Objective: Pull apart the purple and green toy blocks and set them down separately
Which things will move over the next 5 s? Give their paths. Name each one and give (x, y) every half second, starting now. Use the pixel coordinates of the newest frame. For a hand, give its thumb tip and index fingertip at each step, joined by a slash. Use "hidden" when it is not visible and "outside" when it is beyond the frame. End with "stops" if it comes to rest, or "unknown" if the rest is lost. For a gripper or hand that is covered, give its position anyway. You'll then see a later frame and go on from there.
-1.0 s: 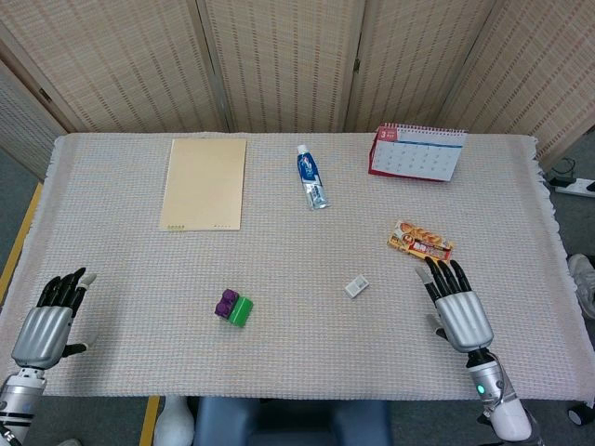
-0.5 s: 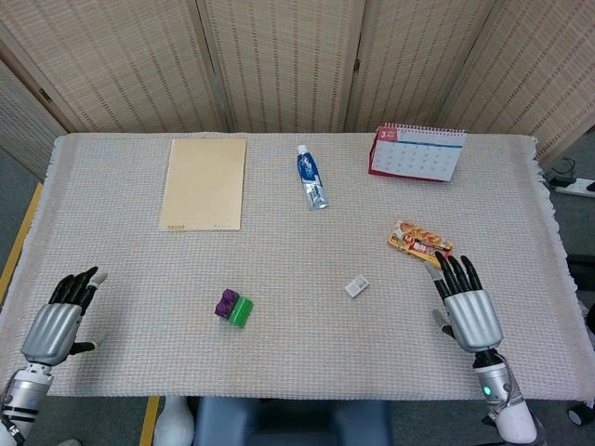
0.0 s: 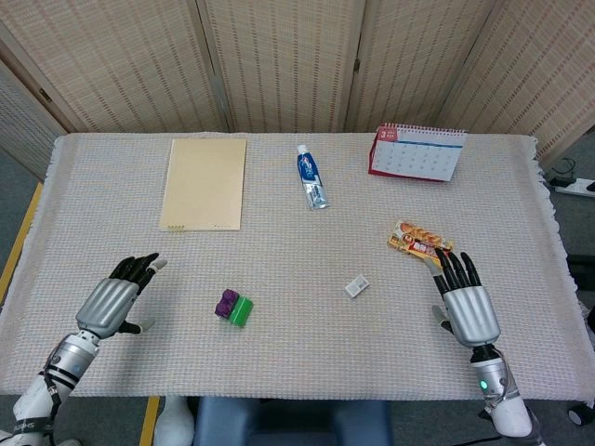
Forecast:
purple toy block: (227, 303) (227, 303) (227, 303) (227, 303) (227, 303) (228, 305) (226, 302) (223, 291) (228, 279) (241, 274) (254, 273)
green toy block: (240, 310) (240, 310) (240, 310) (240, 310) (240, 310) (241, 313) (239, 308) (238, 295) (245, 283) (258, 278) (271, 277)
left robot hand: (153, 321)/(165, 261) (199, 325)/(207, 268) (217, 327)/(222, 272) (218, 331)/(229, 280) (218, 330)/(231, 283) (220, 328)/(231, 286) (219, 322)/(230, 284) (221, 310)/(225, 273) (230, 298)/(230, 262) (243, 292)/(244, 256) (257, 292)/(257, 256)
right robot hand: (433, 306)/(426, 258) (443, 308)/(441, 259) (447, 308)/(446, 259) (443, 312)/(438, 262) (440, 313)/(433, 263) (440, 314)/(432, 263) (432, 315)/(425, 265) (394, 318)/(388, 266) (353, 313)/(351, 260) (321, 304)/(323, 254) (293, 298)/(294, 251)

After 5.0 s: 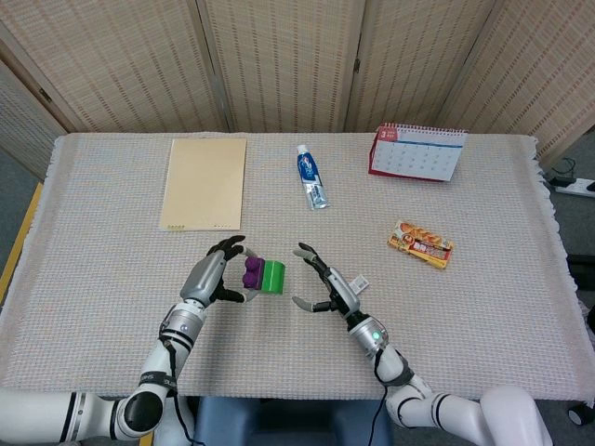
purple toy block: (254, 273) (262, 273) (268, 277) (262, 268) (245, 263) (217, 271) (216, 283) (231, 287) stops
green toy block: (271, 277) (280, 277) (288, 280) (294, 276) (298, 276) (315, 277) (334, 285) (332, 280) stops
left robot hand: (257, 292)/(257, 256) (265, 292)/(264, 257) (271, 296)/(271, 259) (265, 287)/(264, 251) (248, 280)/(246, 245) (219, 289)/(218, 256) (213, 300)/(212, 264) (216, 301)/(214, 250) (180, 306)/(180, 247) (99, 333)/(91, 272) (92, 335)/(83, 277)
right robot hand: (293, 298)/(294, 251) (284, 300)/(285, 254) (284, 297)/(286, 260) (296, 294)/(296, 258) (302, 293)/(302, 257) (319, 295)/(315, 258) (340, 305)/(333, 266) (345, 304)/(335, 256) (379, 302)/(366, 254) (438, 308)/(429, 262) (435, 310)/(420, 264)

